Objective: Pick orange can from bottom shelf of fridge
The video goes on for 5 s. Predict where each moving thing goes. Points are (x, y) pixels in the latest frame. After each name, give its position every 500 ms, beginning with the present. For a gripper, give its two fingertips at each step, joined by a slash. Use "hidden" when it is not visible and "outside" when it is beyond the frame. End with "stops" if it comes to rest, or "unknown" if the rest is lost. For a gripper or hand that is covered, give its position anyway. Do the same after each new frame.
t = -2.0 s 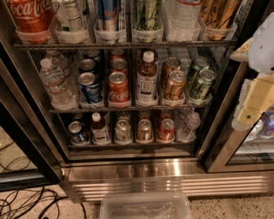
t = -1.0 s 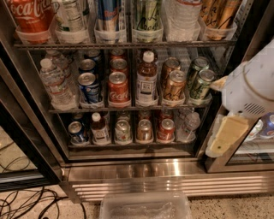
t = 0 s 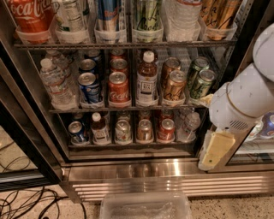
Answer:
robot gripper: (203, 169)/(199, 101) (185, 194)/(189, 129) (169, 210)/(177, 148) (155, 215)/(166, 158) (152, 215)/(165, 158) (144, 211)/(164, 161) (138, 198)/(164, 154) (132, 184)/(164, 146) (128, 178)/(164, 145) (125, 173)/(164, 144) (123, 167)/(162, 141)

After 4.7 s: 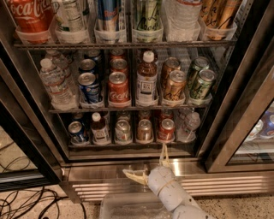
robot gripper: (123, 171)/(164, 143) (123, 165)/(161, 141) (122, 159)/(157, 138) (126, 153)/(156, 135) (129, 148)/(155, 134) (131, 144)/(154, 133) (133, 141)/(154, 131) (134, 138)/(154, 129) (134, 135)/(154, 128) (134, 133)/(154, 127) (134, 130)/(154, 125)

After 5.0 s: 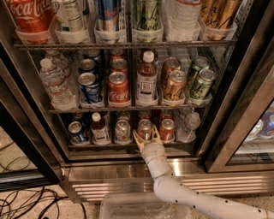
orange can: (145, 130) (144, 130) (144, 130) (144, 130) (147, 129) (152, 131) (162, 138) (171, 131) (171, 130) (168, 133) (163, 137)
orange can: (144, 119) (144, 119) (144, 119) (144, 120) (145, 121) (145, 124) (145, 130) stops
robot gripper: (134, 130)/(154, 125) (134, 130)/(153, 125) (134, 130)/(152, 125) (134, 131)/(153, 125) (137, 131)/(155, 124) (142, 134)/(161, 126) (152, 144)/(171, 133) (161, 136)/(179, 126) (161, 134)/(178, 124) (158, 137)/(175, 126) (154, 141)/(169, 129)

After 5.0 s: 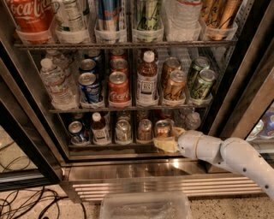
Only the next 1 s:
orange can: (163, 137) (155, 149) (151, 159)
robot gripper: (154, 141)/(169, 129) (147, 155)/(161, 139) (143, 167)/(156, 148)

